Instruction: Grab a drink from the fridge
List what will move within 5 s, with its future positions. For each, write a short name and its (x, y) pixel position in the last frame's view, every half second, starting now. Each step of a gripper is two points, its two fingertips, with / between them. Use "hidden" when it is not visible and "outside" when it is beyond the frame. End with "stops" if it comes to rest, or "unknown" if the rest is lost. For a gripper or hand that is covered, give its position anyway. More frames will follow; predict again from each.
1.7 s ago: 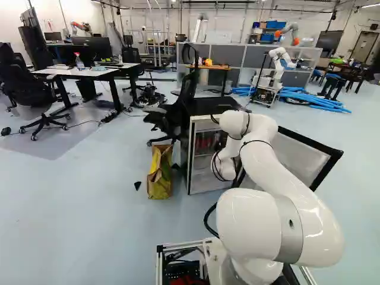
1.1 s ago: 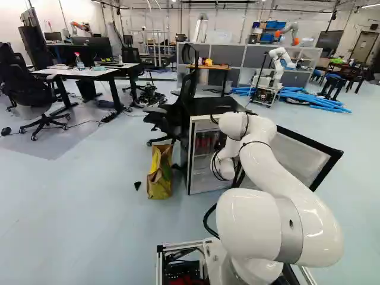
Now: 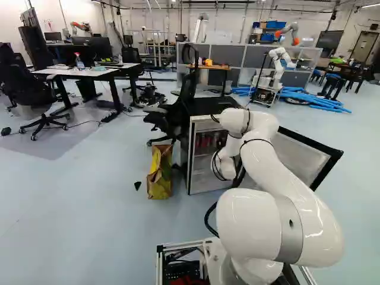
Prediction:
red soda can: (219, 142) hidden hidden hidden hidden hidden hidden hidden (224, 131) (225, 127) (225, 122)
robot's right gripper: (220, 142)/(226, 143) (220, 142)/(226, 143) (220, 142)/(226, 143) (219, 143)/(226, 143) (218, 143)/(225, 144) (218, 144)/(226, 144) (219, 139)/(227, 140) (220, 134)/(228, 134) (220, 129)/(228, 129) (221, 125)/(229, 125) (222, 119)/(230, 119)

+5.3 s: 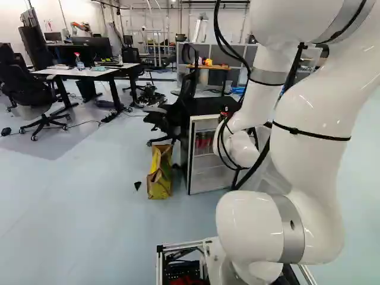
red soda can: (224, 118) (224, 111) (221, 105) (216, 101) (210, 100) (205, 101) (202, 102) (199, 103) stops
robot's right gripper: (222, 114)/(230, 115) (221, 106)/(229, 106) (218, 99)/(226, 99) (212, 97)/(220, 97) (206, 97)/(213, 97) (200, 98)/(207, 98) (195, 99)/(202, 99) (195, 101)/(201, 100) (191, 102)/(207, 101) (192, 104)/(212, 103) (202, 107)/(223, 107)

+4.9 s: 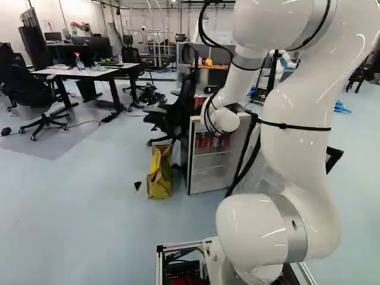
robot's right gripper: (200, 106)/(221, 106) (209, 109)/(230, 110) (218, 109)/(240, 111) (227, 108)/(250, 110) (237, 106)/(260, 109) (246, 107)/(270, 111) (255, 108)/(281, 114) (264, 110)/(291, 117) (273, 111)/(301, 120) (279, 117)/(307, 128) (286, 117)/(313, 129)

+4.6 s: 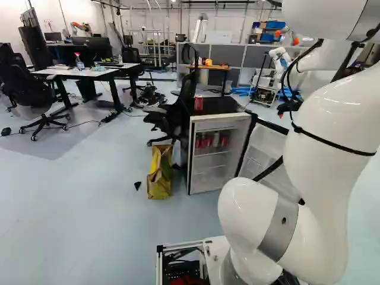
mini fridge door: (284, 168) (284, 168) (284, 168) (284, 168) (284, 168) (284, 168) (284, 168) (281, 169) (275, 171) (272, 172) (266, 173)
robot's right gripper: (280, 117)/(308, 129) (287, 117)/(314, 128) (289, 118)/(316, 129) (291, 118)/(317, 130) (292, 121)/(317, 132) (290, 125)/(315, 137) (286, 133)/(310, 145) (283, 135)/(308, 148) (281, 138)/(307, 151) (279, 138)/(305, 152) (275, 139)/(301, 153)

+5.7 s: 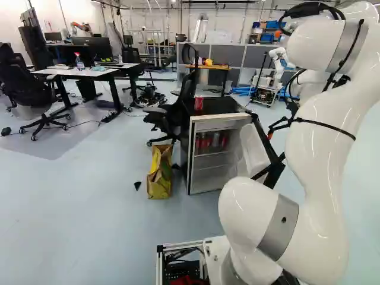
mini fridge door: (256, 173) (248, 173) (240, 171) (233, 169) (228, 167) (225, 166) (224, 164) (223, 162) (222, 161) stops
robot's right gripper: (268, 142)/(294, 155) (262, 143)/(288, 157) (254, 145)/(281, 158) (245, 146)/(272, 159) (236, 148)/(263, 159) (227, 148)/(254, 157) (219, 147)/(245, 153) (212, 145)/(237, 150) (206, 143)/(230, 146) (205, 140)/(228, 143) (205, 137)/(228, 140)

